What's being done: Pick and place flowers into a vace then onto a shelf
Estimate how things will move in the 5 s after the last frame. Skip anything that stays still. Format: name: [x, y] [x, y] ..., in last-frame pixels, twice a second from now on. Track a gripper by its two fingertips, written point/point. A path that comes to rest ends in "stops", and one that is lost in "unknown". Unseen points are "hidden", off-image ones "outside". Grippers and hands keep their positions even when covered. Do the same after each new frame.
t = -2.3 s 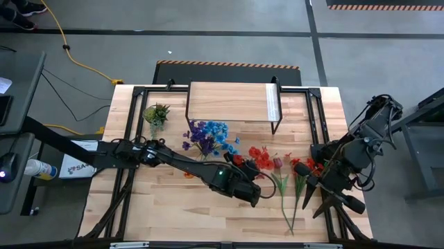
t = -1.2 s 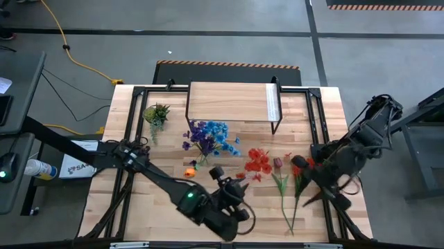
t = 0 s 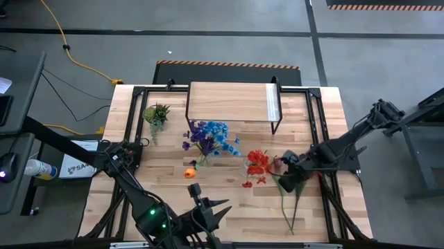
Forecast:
dark pink tulip: [282, 188] [282, 188] [282, 188] [282, 188] [290, 184] [296, 180] [296, 182] [297, 185] [297, 189] [296, 196] [280, 211]
red blossom sprig: [256, 167] [255, 167] [254, 163] [253, 159] [255, 156] [257, 153] [257, 155] [256, 161] [255, 167] stops
robot's right gripper: [282, 181]/[285, 178] [280, 175]/[284, 172] [278, 176]/[283, 173] [278, 174]/[283, 171] [282, 171]/[284, 170] [290, 168]/[290, 168] [287, 172]/[288, 171] [289, 173]/[289, 173] [292, 181]/[292, 181] [286, 192]/[286, 192] [267, 213]/[267, 213]

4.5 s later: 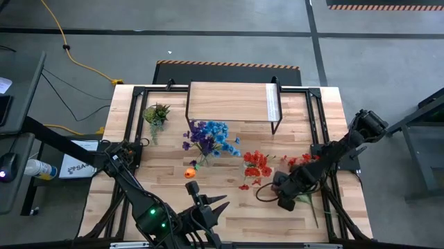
dark pink tulip: [296, 196] [280, 211] [273, 224] [273, 226] [261, 216] [249, 207] [263, 215] [273, 194] [256, 187] [239, 181] [227, 178]
robot's right gripper: [286, 192]/[286, 192] [267, 213]/[267, 213] [257, 231]/[257, 231] [277, 232]/[277, 232] [256, 218]/[256, 218] [244, 209]/[244, 209] [256, 220]/[256, 220] [268, 194]/[268, 194] [244, 175]/[244, 175] [227, 178]/[227, 178] [223, 182]/[223, 182]

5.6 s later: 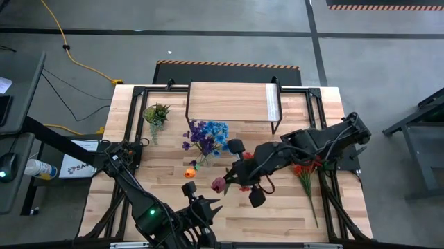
dark pink tulip: [225, 181] [228, 176] [231, 173] [232, 172] [231, 169] [230, 169] [228, 168] [228, 167] [230, 166] [238, 162] [241, 160]
robot's right gripper: [221, 183]/[221, 183] [219, 179]/[219, 179] [227, 171]/[227, 171] [227, 171]/[227, 171] [225, 167]/[225, 167] [224, 166]/[224, 166] [221, 166]/[221, 166] [220, 165]/[220, 165] [220, 165]/[220, 165] [233, 155]/[233, 155] [236, 157]/[236, 157]

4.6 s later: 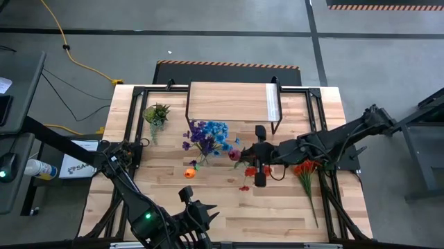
dark pink tulip: [239, 160] [241, 160] [244, 164] [240, 172] stops
robot's left gripper: [216, 206]/[219, 213] [216, 205]/[219, 213] [216, 205]/[219, 213] [216, 206]/[219, 213] [216, 206]/[219, 214] [215, 209]/[217, 217] [215, 209]/[217, 217] [214, 210]/[217, 218] [214, 214]/[216, 222] stops
robot's right gripper: [233, 157]/[233, 157] [237, 157]/[237, 157] [239, 161]/[239, 159] [239, 164]/[239, 157] [256, 169]/[254, 162] [304, 191]/[304, 189] [306, 202]/[307, 198] [307, 206]/[310, 201] [310, 200]/[316, 192] [322, 191]/[327, 183] [313, 198]/[316, 190]

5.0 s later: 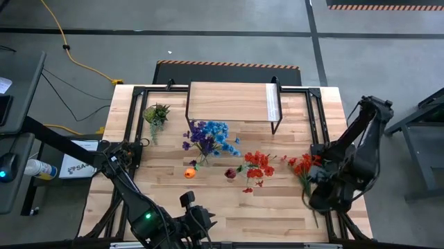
red flower bunch with long green leaves: [305, 177] [305, 177] [305, 177] [305, 177] [301, 179] [297, 182] [302, 177] [307, 154] [300, 144] [294, 114] [274, 118]
robot's right gripper: [313, 198]/[316, 190] [309, 204]/[313, 197] [306, 196]/[311, 190] [303, 194]/[309, 188] [303, 191]/[305, 189] [300, 192]/[300, 192] [307, 185]/[307, 185] [314, 163]/[314, 163] [303, 149]/[303, 149] [293, 124]/[293, 124] [274, 132]/[274, 132]

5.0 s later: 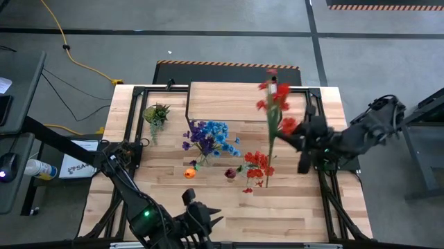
red flower bunch with long green leaves: [274, 118] [245, 134] [256, 137] [268, 144] [270, 146] [270, 147] [272, 147] [276, 147] [281, 147] stops
robot's left gripper: [220, 210]/[223, 218] [225, 195]/[229, 203] [233, 186]/[237, 194] [248, 181]/[252, 189] [251, 181]/[254, 189] [252, 178]/[257, 189] [253, 175]/[260, 190] [256, 171]/[262, 185] [258, 176]/[260, 180] stops
robot's right gripper: [274, 132]/[274, 132] [252, 151]/[252, 151] [255, 158]/[255, 158] [263, 165]/[263, 165] [266, 167]/[266, 167] [266, 170]/[266, 170] [266, 170]/[266, 170] [266, 170]/[266, 170] [266, 170]/[266, 170] [266, 176]/[266, 176] [267, 186]/[267, 184]

